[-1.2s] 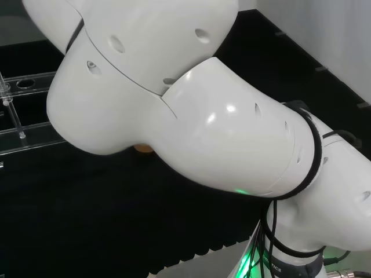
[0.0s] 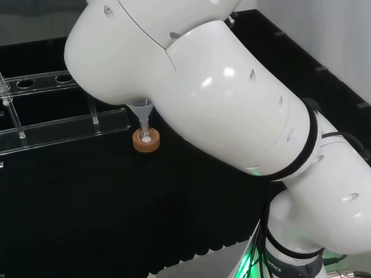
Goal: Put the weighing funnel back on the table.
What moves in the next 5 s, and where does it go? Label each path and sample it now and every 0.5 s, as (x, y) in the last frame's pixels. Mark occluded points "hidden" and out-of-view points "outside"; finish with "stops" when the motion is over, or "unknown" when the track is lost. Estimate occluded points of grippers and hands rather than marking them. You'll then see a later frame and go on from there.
robot's hand: (187, 49) (199, 60) (204, 77) (204, 85) (205, 94) (208, 97) (207, 102) (202, 108) (203, 109) (202, 110) (198, 99)

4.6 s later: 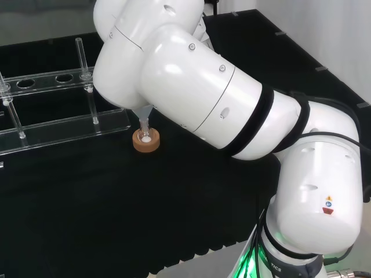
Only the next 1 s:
robot's hand: (200, 108) (198, 96) (197, 79)

